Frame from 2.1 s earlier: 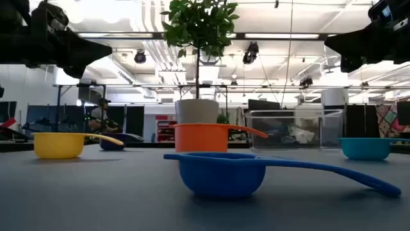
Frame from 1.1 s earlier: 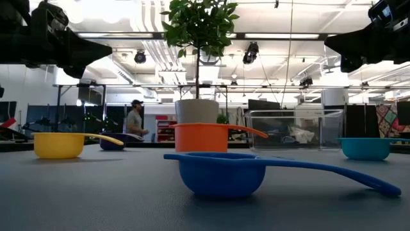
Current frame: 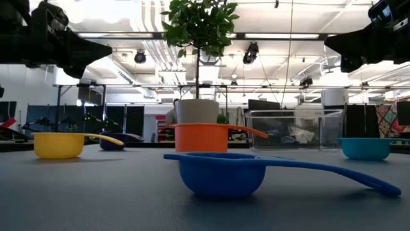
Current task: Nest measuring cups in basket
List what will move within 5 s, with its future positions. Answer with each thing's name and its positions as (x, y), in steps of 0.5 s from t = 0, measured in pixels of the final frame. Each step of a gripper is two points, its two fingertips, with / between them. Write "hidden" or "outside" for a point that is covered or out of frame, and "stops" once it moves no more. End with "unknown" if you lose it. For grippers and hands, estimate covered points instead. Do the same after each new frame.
robot's right gripper: (323, 54)/(323, 54) (323, 54)/(323, 54) (323, 54)/(323, 54) (323, 46)/(323, 46) (314, 28)/(314, 28) (333, 41)/(333, 41) outside outside outside outside (277, 66)/(277, 66)

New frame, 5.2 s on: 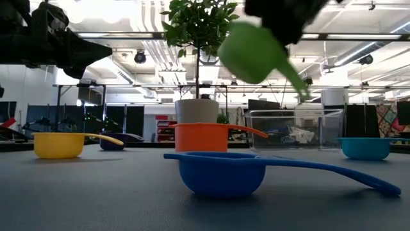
green measuring cup: (256, 55) (217, 102) (207, 123) (206, 133) stops
robot's left gripper: (111, 52)/(111, 52) (111, 52)/(111, 52) (111, 52)/(111, 52) (111, 53)/(111, 53) (111, 53)/(111, 53) (112, 52)/(112, 52) (113, 61)/(113, 61) (118, 70)/(118, 70) (121, 93)/(128, 97) (112, 118)/(117, 123) (109, 138)/(113, 144)
robot's right gripper: (247, 67)/(247, 67) (211, 106)/(211, 106) (211, 95)/(212, 97) (221, 71)/(219, 79) (266, 15)/(259, 26) (302, 6)/(293, 16) outside/(305, 10) outside/(305, 6) (314, 1)/(306, 10) (314, 2)/(306, 11) (314, 6)/(307, 14)

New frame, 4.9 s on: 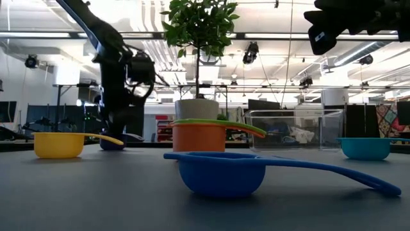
purple measuring cup: (115, 141) (116, 128) (139, 92) (190, 74) (205, 94) (206, 114) (202, 128) stops
yellow measuring cup: (63, 144) (63, 144) (63, 144) (63, 144) (63, 144) (63, 144) (63, 144) (65, 141) (71, 132) (77, 123) (156, 73)
robot's left gripper: (111, 135)/(116, 141) (104, 133)/(105, 134) (144, 73)/(144, 73) (197, 69)/(197, 69) (210, 95)/(210, 95) (207, 102)/(212, 101) (155, 77)/(162, 78) (81, 112)/(86, 112) (57, 139)/(62, 142) (63, 141)/(64, 141) (168, 51)/(168, 51)
robot's right gripper: (314, 6)/(306, 14) (314, 6)/(307, 14) (313, 6)/(307, 13) (313, 5)/(307, 12) (313, 6)/(307, 13) (313, 7)/(307, 12) (313, 8)/(307, 14) (314, 8)/(307, 14) (314, 8)/(307, 14) (314, 7)/(307, 14) outside

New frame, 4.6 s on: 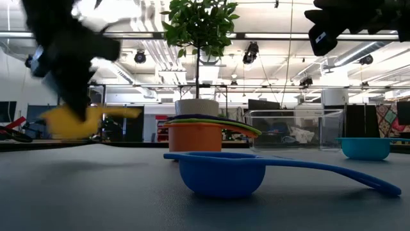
yellow measuring cup: (78, 121) (184, 56) (208, 83) (205, 100) (203, 116) (202, 123) stops
teal measuring cup: (370, 148) (370, 148) (370, 148) (370, 148) (370, 148) (370, 148) (370, 148) (372, 147) (375, 145) (353, 126) (291, 80)
robot's left gripper: (84, 121)/(84, 121) (186, 54)/(186, 54) (208, 82)/(208, 82) (205, 108)/(205, 108) (199, 109)/(203, 108) (206, 52)/(215, 52) (208, 17)/(211, 11) outside outside (192, 9)/(193, 3) (131, 37)/(133, 31)
robot's right gripper: (313, 5)/(307, 12) outside outside outside outside (333, 49)/(330, 55) (359, 97)/(358, 100) (369, 123)/(369, 125) (368, 138)/(368, 139) (345, 118)/(345, 118) (279, 69)/(279, 69)

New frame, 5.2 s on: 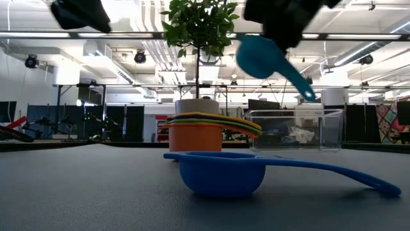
teal measuring cup: (266, 62) (222, 76) (202, 92) (204, 96) (203, 113) (203, 121) stops
robot's left gripper: (111, 32)/(110, 25) (77, 26)/(75, 18) (77, 28)/(75, 20) (76, 27)/(74, 19) (73, 26)/(70, 17) (23, 51)/(16, 41) outside outside outside outside (41, 102)/(41, 102)
robot's right gripper: (254, 67)/(254, 67) (216, 81)/(216, 81) (201, 94)/(201, 94) (204, 89)/(203, 93) (223, 53)/(219, 61) (277, 21)/(269, 34) outside outside/(303, 2) stops

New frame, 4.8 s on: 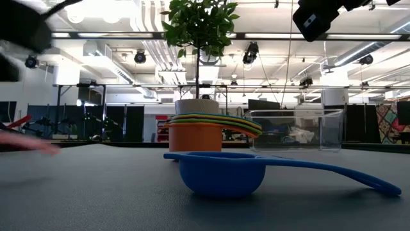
red measuring cup: (6, 141) (91, 116) (176, 91) (194, 94) (196, 104) (196, 111) (197, 118) stops
robot's left gripper: outside (142, 66)/(142, 66) (184, 84)/(184, 84) (190, 106)/(190, 106) (195, 105)/(194, 104) (199, 92)/(196, 87) (204, 72)/(202, 67) (196, 23)/(196, 17) (199, 21)/(199, 13) (200, 27)/(200, 19) (195, 32)/(196, 26)
robot's right gripper: outside/(302, 4) outside/(303, 4) outside/(305, 8) (309, 1)/(301, 13) (309, 5)/(301, 17) (307, 12)/(300, 23) (316, 40)/(309, 49) (304, 86)/(298, 92) (295, 83)/(285, 93) (311, 102)/(270, 126) (308, 155)/(267, 163)

